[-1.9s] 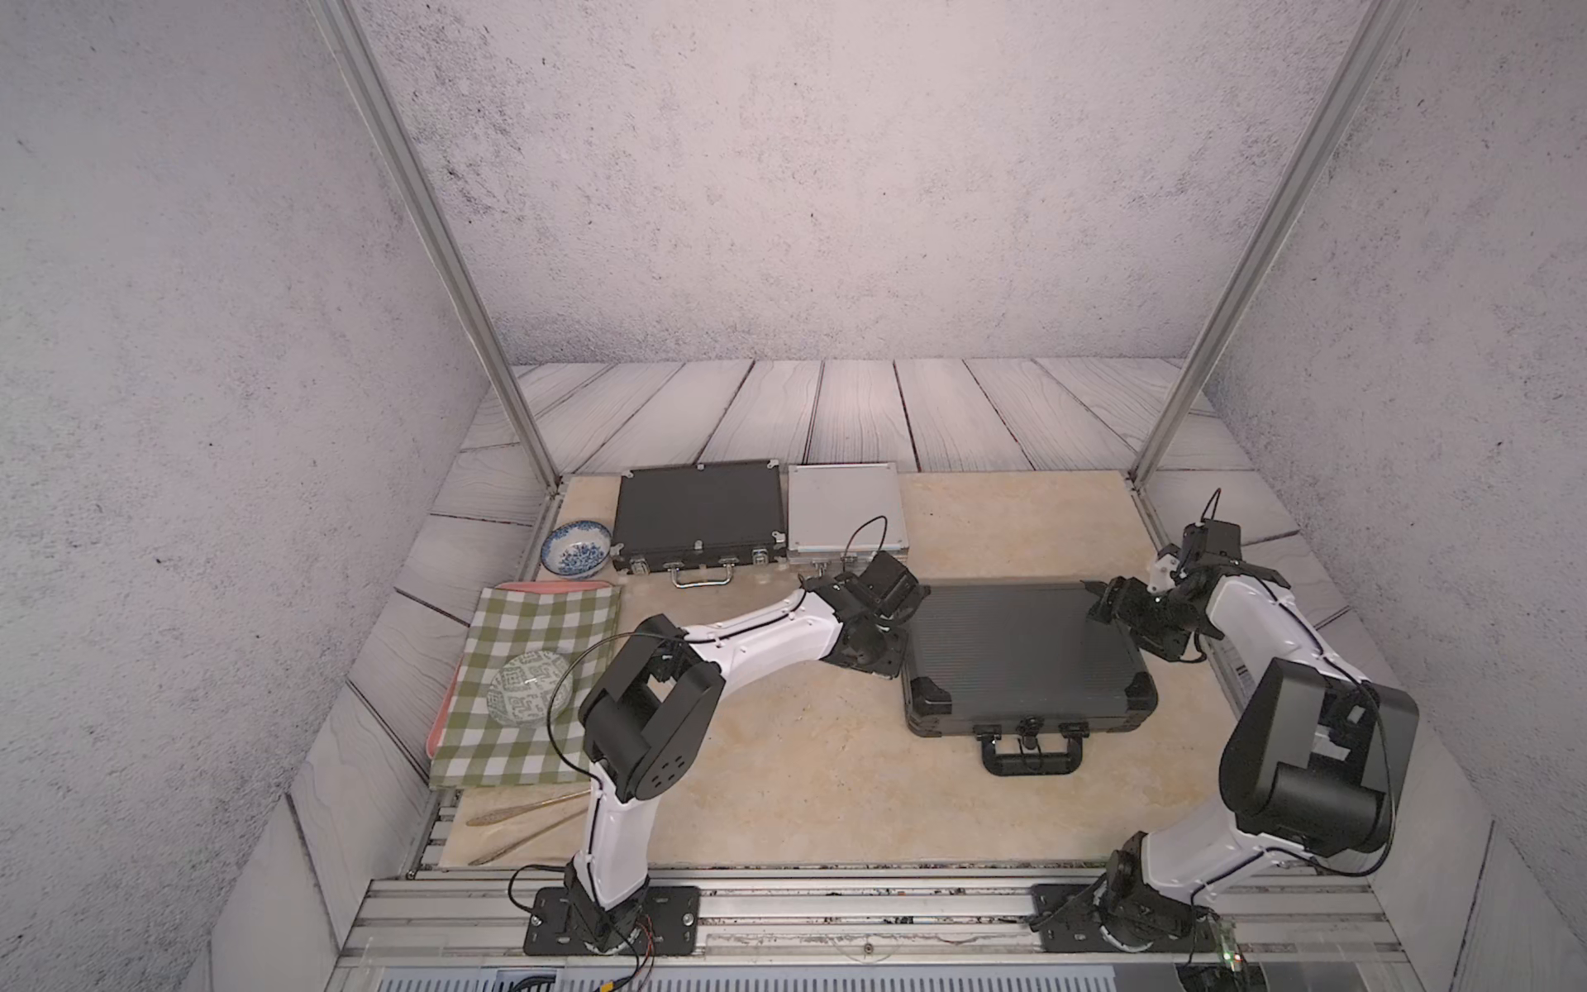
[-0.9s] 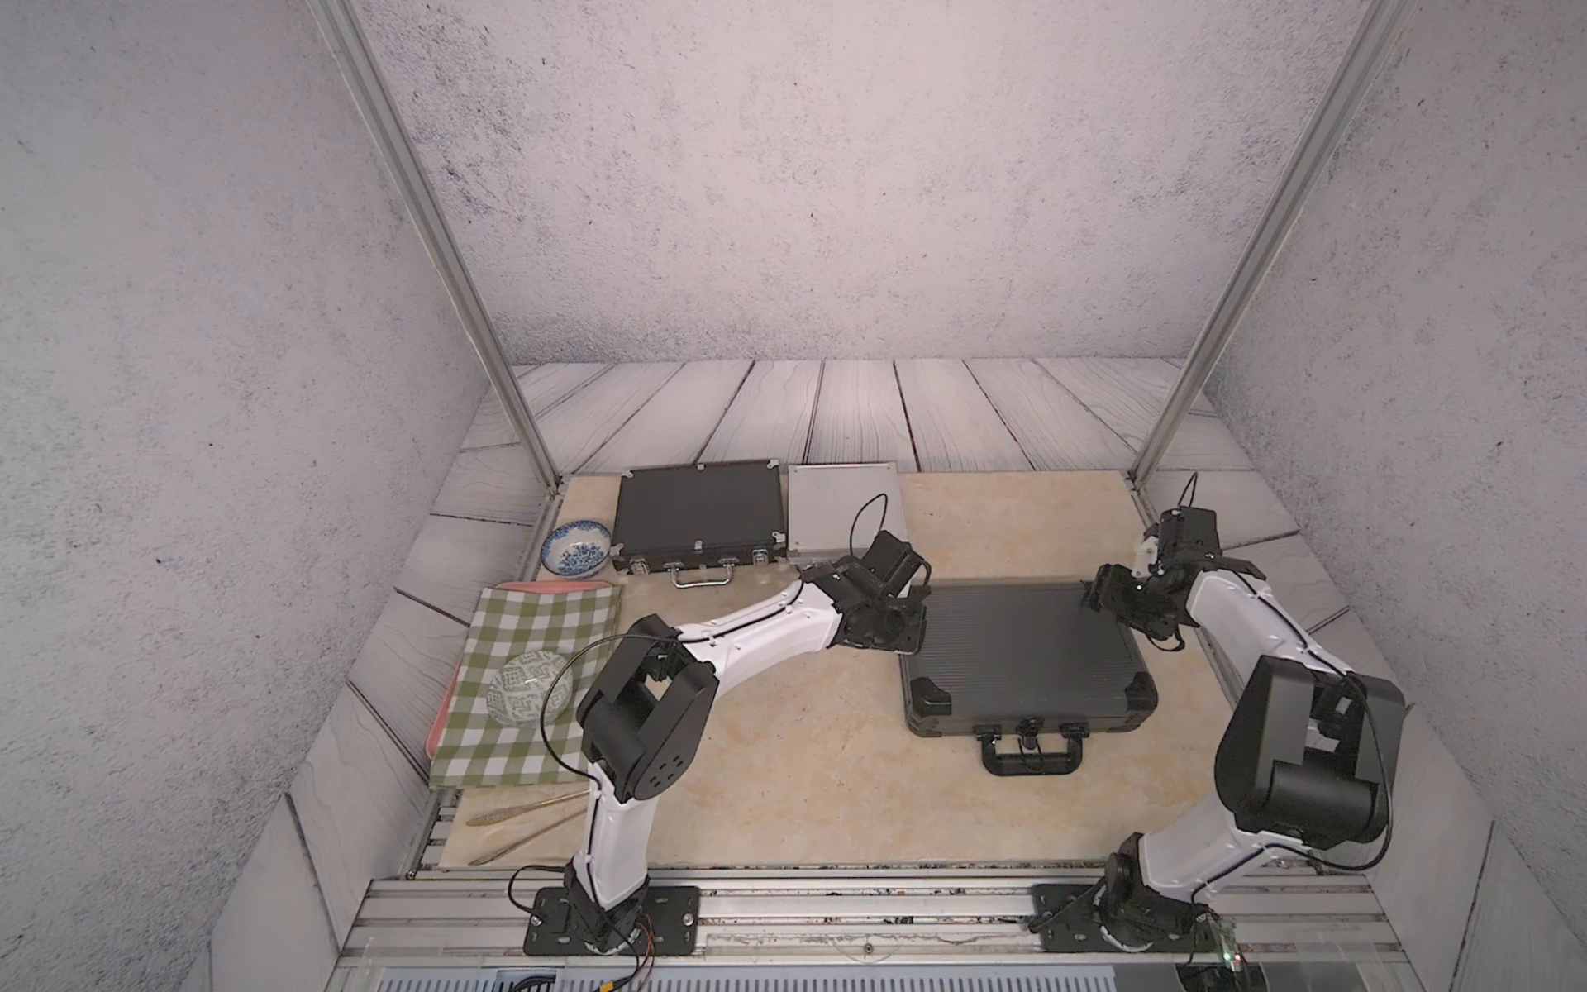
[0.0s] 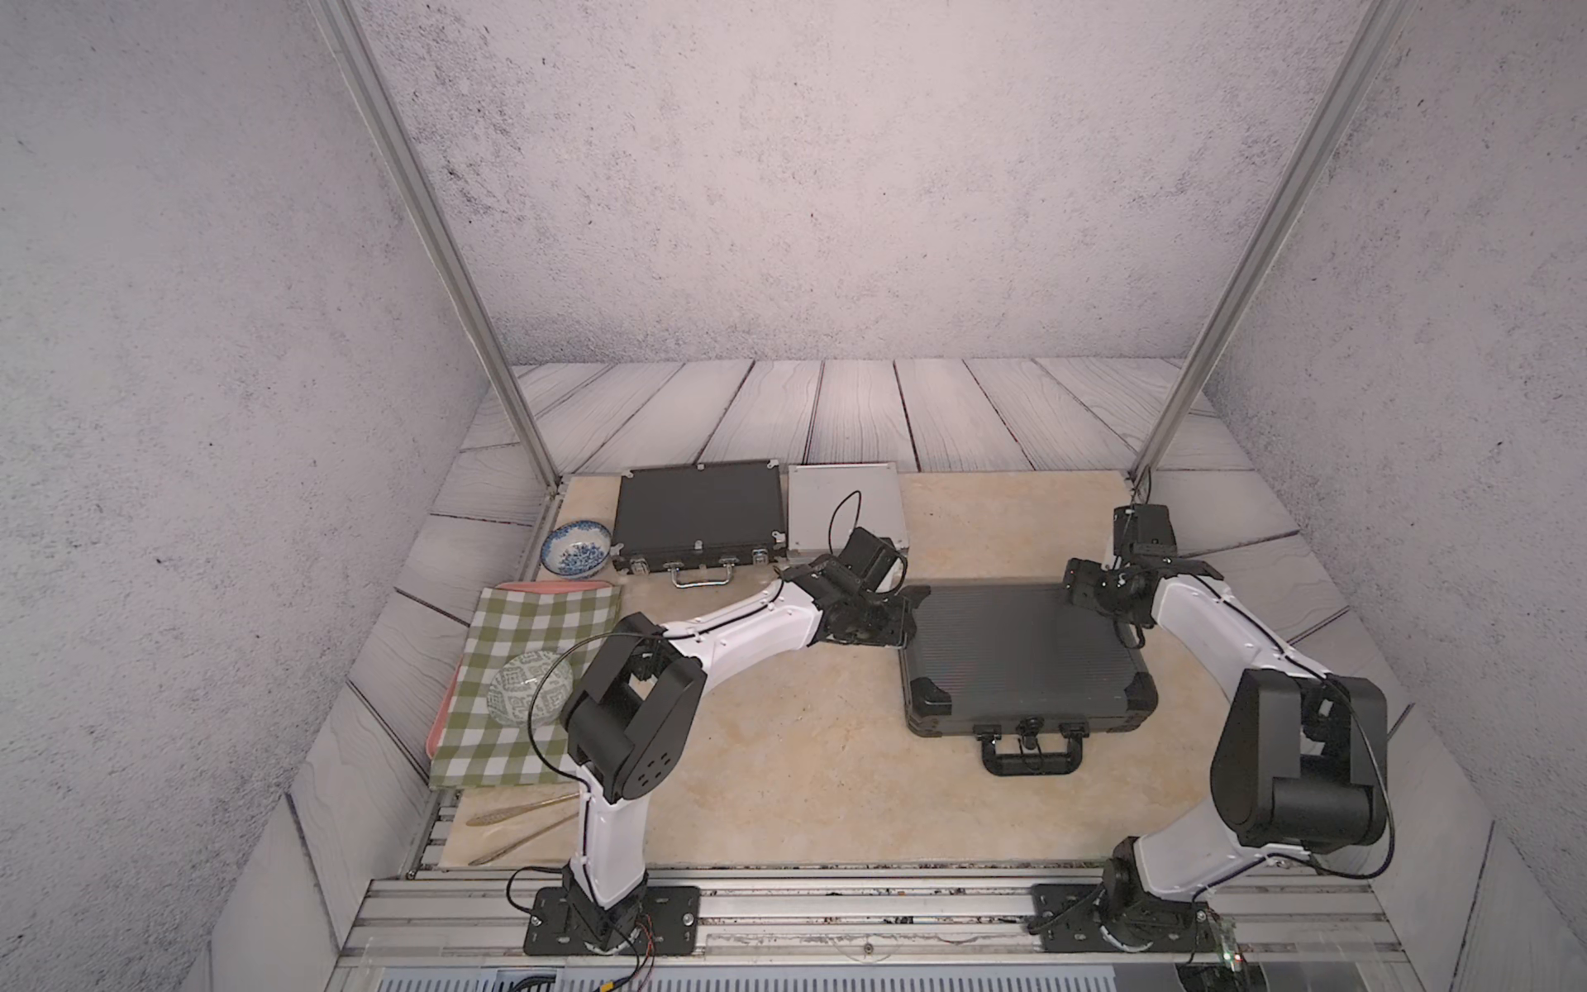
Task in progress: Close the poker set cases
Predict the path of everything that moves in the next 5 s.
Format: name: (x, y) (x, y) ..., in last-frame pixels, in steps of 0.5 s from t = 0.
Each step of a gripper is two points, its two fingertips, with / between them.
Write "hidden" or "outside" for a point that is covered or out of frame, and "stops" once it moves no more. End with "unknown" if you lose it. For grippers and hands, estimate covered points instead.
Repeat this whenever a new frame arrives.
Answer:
large dark gray poker case: (1024, 662) (1024, 662) (1024, 662) (1024, 662) (1024, 662) (1024, 662) (1024, 662) (1024, 662) (1024, 662) (1018, 661) (985, 660)
robot's left gripper: (887, 630)/(914, 633) (904, 639)/(934, 642) (904, 638)/(927, 639) (903, 637)/(922, 638) (899, 636)/(925, 638) (904, 639)/(927, 640) (904, 638)/(926, 640) (904, 638)/(925, 639) (903, 637)/(924, 638) (901, 636)/(921, 637) (849, 619)/(870, 619)
robot's right gripper: (1060, 595)/(1112, 611) (1072, 609)/(1123, 638) (1079, 603)/(1110, 622) (1078, 599)/(1106, 613) (1068, 594)/(1115, 616) (1117, 621)/(1136, 639) (1136, 628)/(1145, 642) (1149, 630)/(1156, 644) (1122, 650)/(1130, 662) (1119, 640)/(1128, 650) (1058, 658)/(1067, 667)

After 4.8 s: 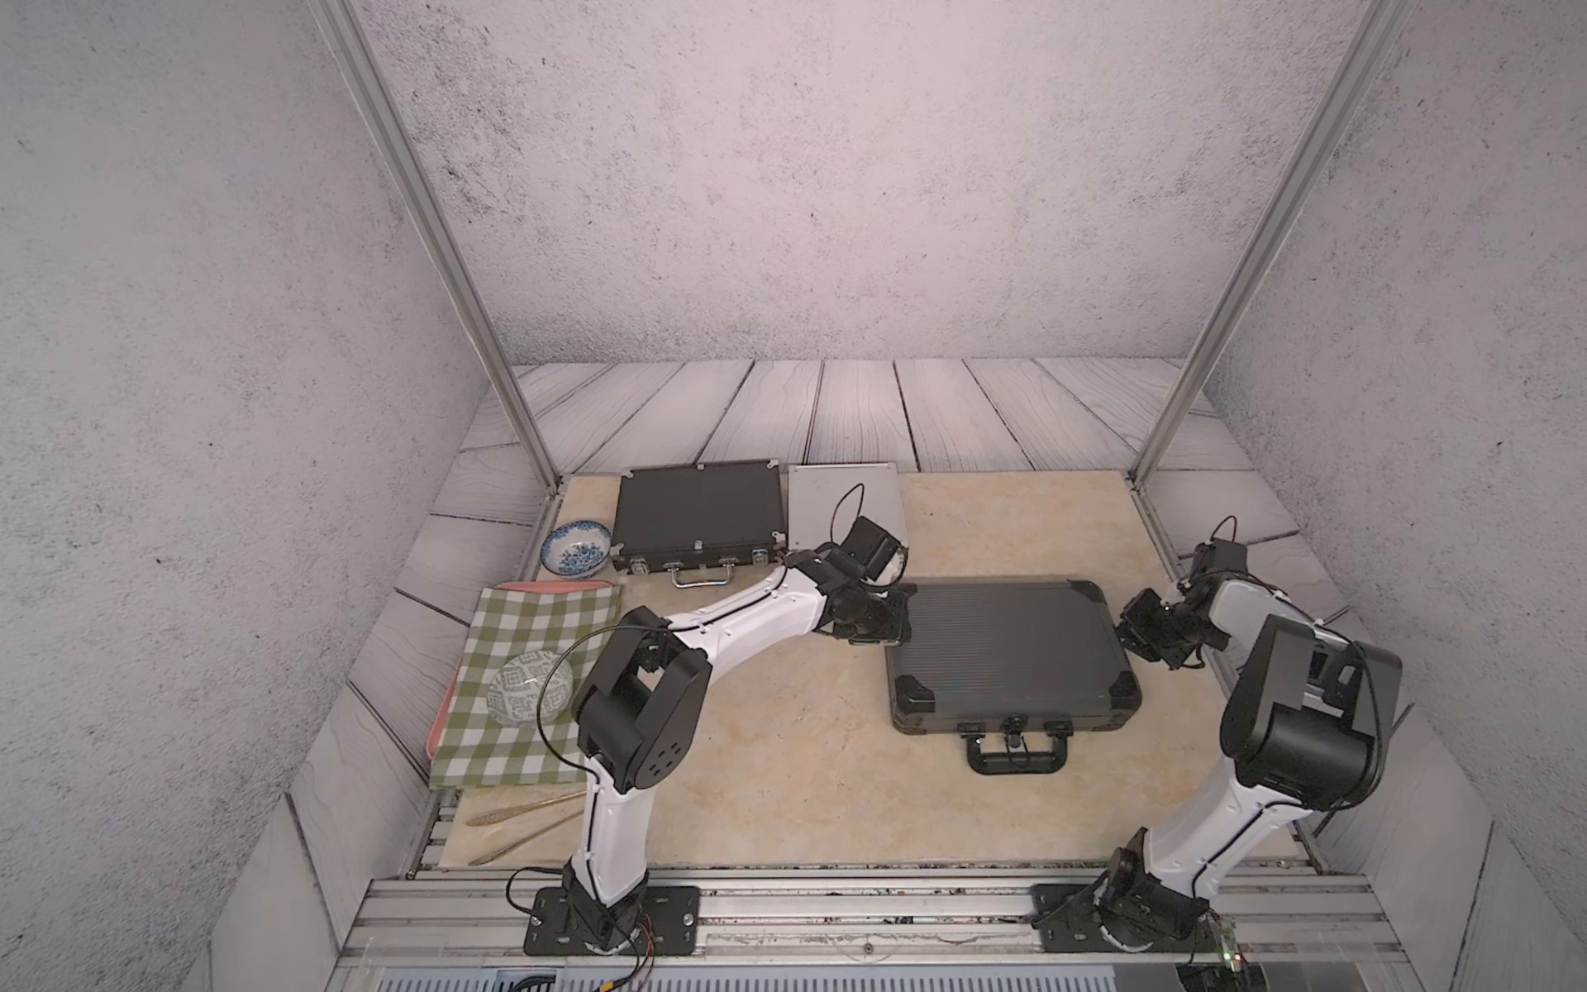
large dark gray poker case: (1009, 660) (949, 660) (932, 660) (932, 660) (932, 660) (932, 660) (932, 660) (910, 655) (888, 652) (858, 652) (857, 652)
robot's left gripper: (890, 635)/(911, 635) (830, 610)/(850, 610) (827, 616)/(857, 616) (826, 618)/(855, 618) (827, 616)/(858, 616) (822, 610)/(856, 613) (828, 617)/(852, 614) (809, 622)/(832, 619) (782, 632)/(806, 628) (747, 638)/(772, 632) (743, 637)/(769, 632)
robot's right gripper: (1103, 638)/(1113, 648) (1036, 692)/(1047, 701) (1046, 665)/(1078, 688) (1037, 634)/(1070, 667) (1011, 645)/(1042, 676) (1011, 644)/(1042, 674) (1005, 644)/(1038, 666) (980, 640)/(1014, 657) (954, 635)/(987, 648) (919, 627)/(953, 637) (919, 626)/(957, 634)

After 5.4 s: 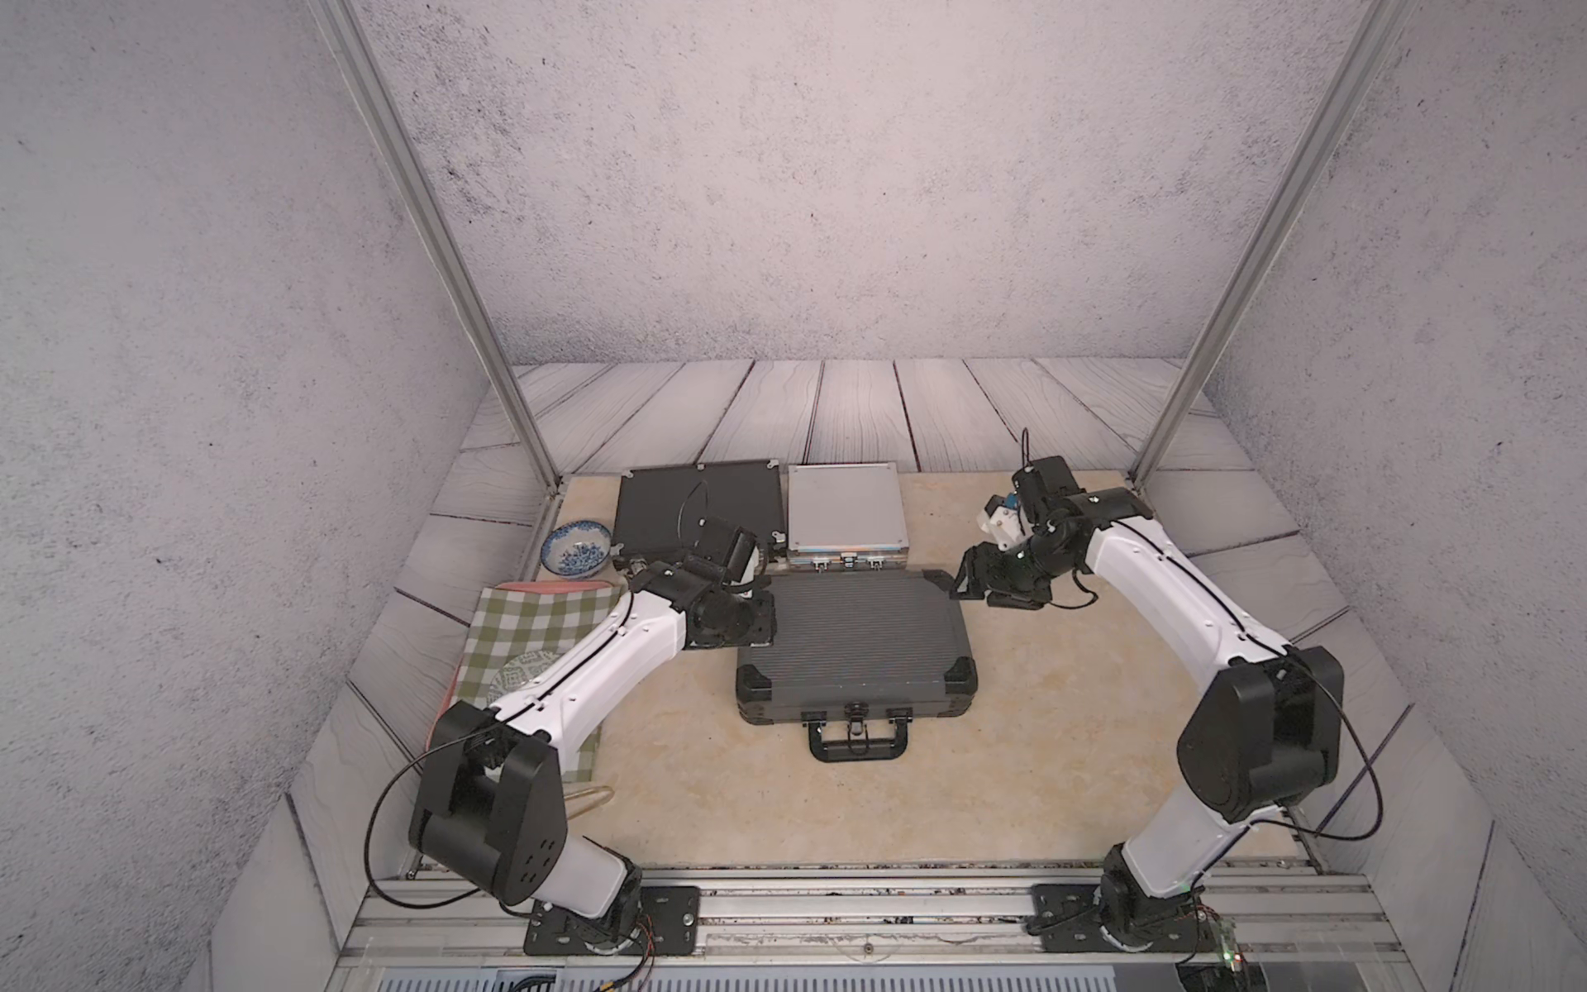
robot's left gripper: (747, 629)/(774, 627) (818, 679)/(831, 684) (831, 757)/(853, 764) (837, 751)/(871, 758) (848, 754)/(882, 760) (851, 749)/(885, 749) (860, 715)/(893, 711) (848, 702)/(882, 698) (846, 709)/(877, 709) (847, 713)/(878, 714) (768, 635)/(802, 632)
robot's right gripper: (949, 595)/(984, 603) (911, 588)/(925, 591) (856, 624)/(865, 626) (854, 649)/(862, 651) stops

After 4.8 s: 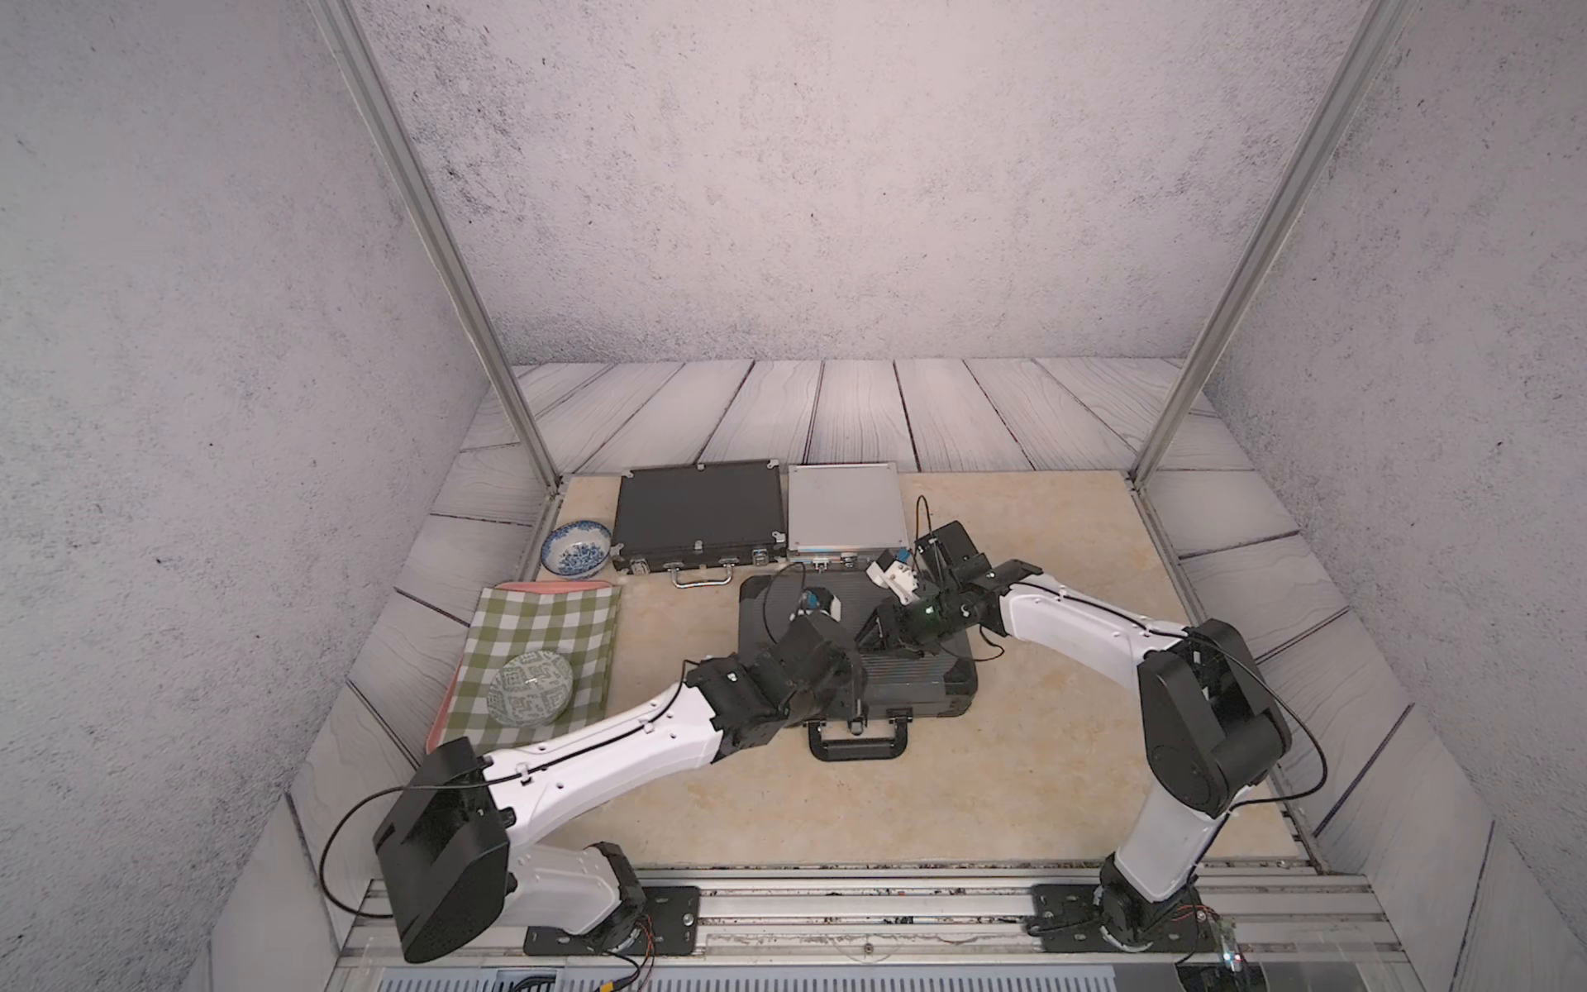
robot's left gripper: (829, 674)/(863, 676) (725, 660)/(760, 657) (744, 670)/(776, 664) (746, 671)/(776, 665) (747, 671)/(776, 665) (744, 668)/(771, 663) (742, 665)/(768, 661) (741, 663)/(763, 660) (757, 689)/(767, 690) (777, 705)/(786, 706) (772, 661)/(781, 662)
robot's right gripper: (852, 650)/(864, 653) (856, 651)/(869, 654) (874, 654)/(900, 660) (892, 671)/(931, 695) (855, 680)/(892, 717) (831, 674)/(868, 724) (828, 666)/(858, 722) (828, 668)/(860, 719) (863, 625)/(893, 640) (848, 640)/(865, 643) (847, 662)/(858, 665)

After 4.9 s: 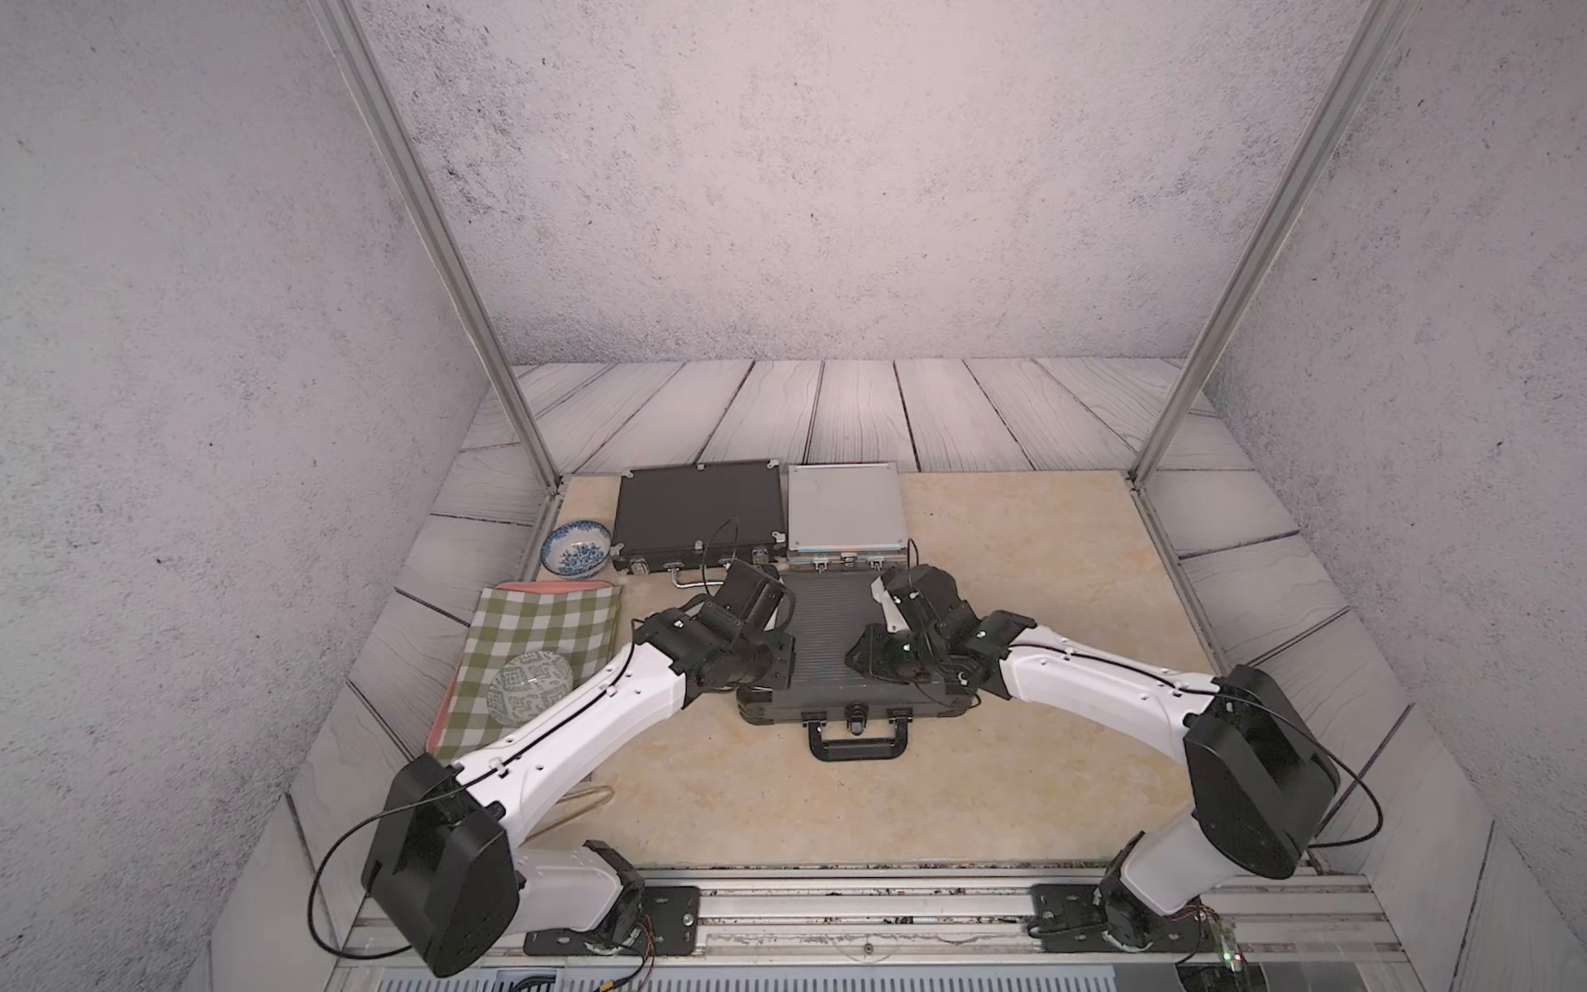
large dark gray poker case: (856, 652) (856, 652) (856, 652) (856, 652) (856, 652) (856, 652) (856, 652) (856, 652) (856, 652) (864, 651) (905, 648)
robot's left gripper: (774, 661)/(784, 662) (780, 664)/(786, 664) (802, 692)/(804, 693) (824, 751)/(825, 751) (854, 732)/(855, 732) (860, 727)/(860, 727) (843, 718)/(848, 718) (724, 649)/(755, 643) (717, 682)/(733, 677) (732, 705)/(744, 703) (792, 735)/(802, 735)
robot's right gripper: (847, 663)/(858, 665) (856, 666)/(865, 667) (854, 670)/(858, 670) (854, 665)/(858, 666) (853, 662)/(857, 663) (856, 661)/(859, 662) (860, 659)/(863, 660) (873, 657)/(876, 658) (899, 654)/(913, 659) (960, 635)/(994, 651) (981, 626)/(1019, 641)

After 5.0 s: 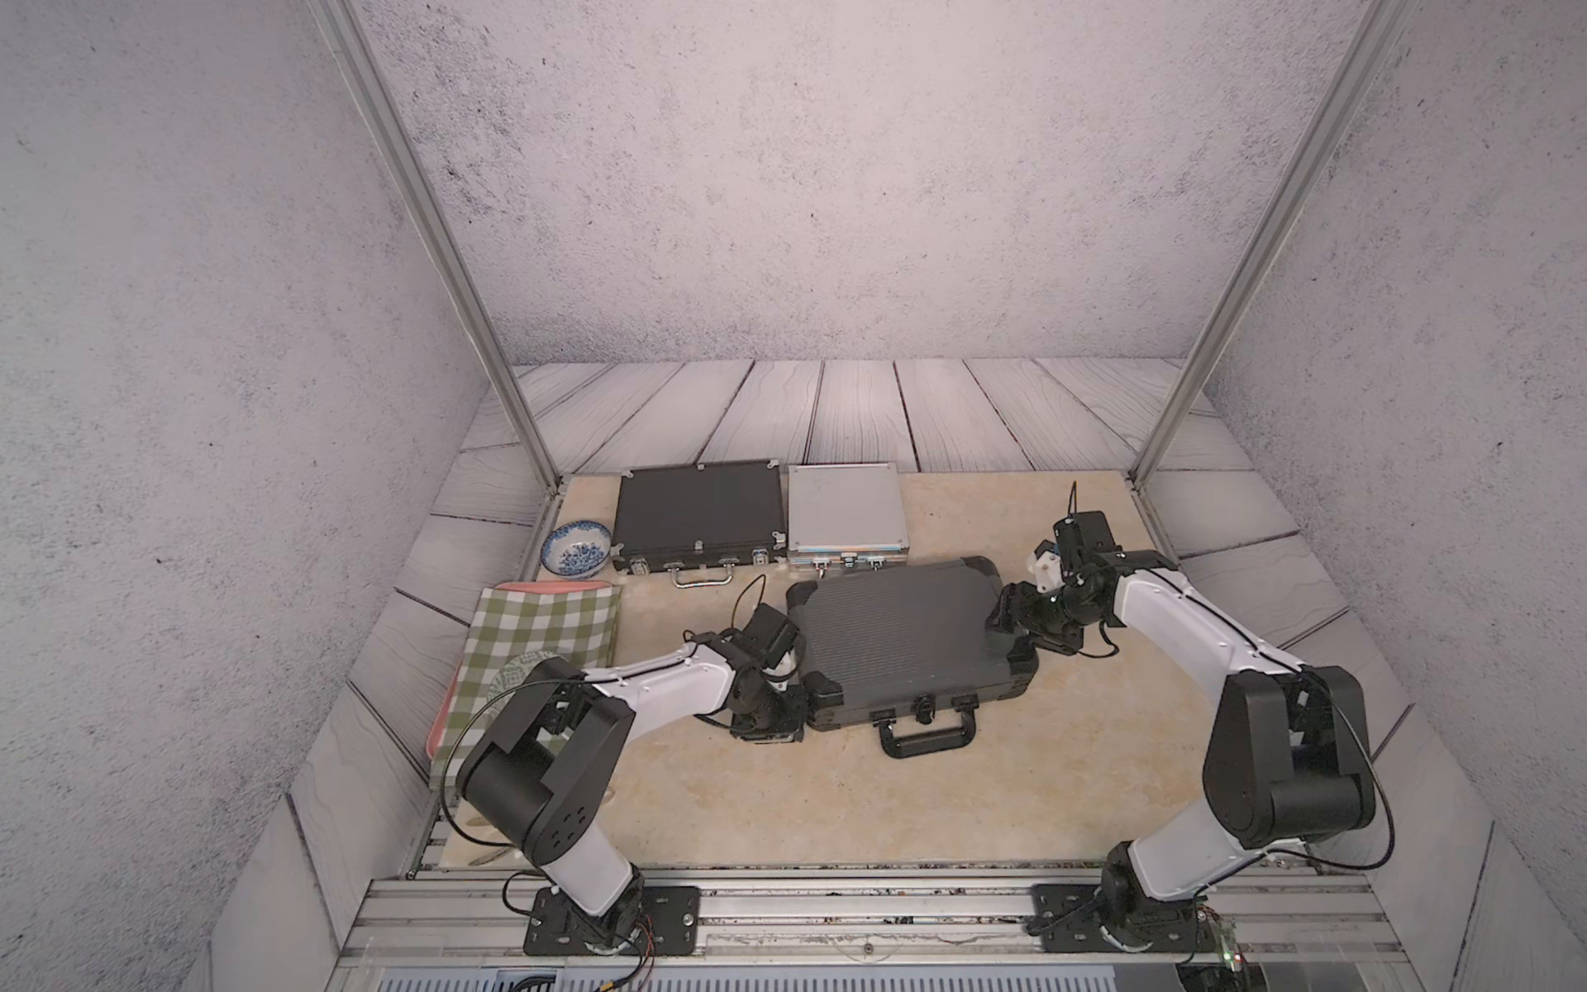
robot's left gripper: (795, 737)/(804, 736) (795, 741)/(805, 741) (776, 714)/(781, 713) (792, 607)/(800, 608) (806, 633)/(813, 634) (805, 632)/(811, 633) (805, 633)/(810, 634) (807, 627)/(811, 628) stops
robot's right gripper: (984, 625)/(1021, 641) (1019, 610)/(1062, 633) (942, 620)/(987, 642) (916, 677)/(961, 724) (904, 663)/(934, 721) (904, 659)/(928, 718) (907, 656)/(930, 714) (926, 682)/(952, 724) (937, 734)/(944, 743) (931, 722)/(932, 725) (928, 723)/(929, 724)

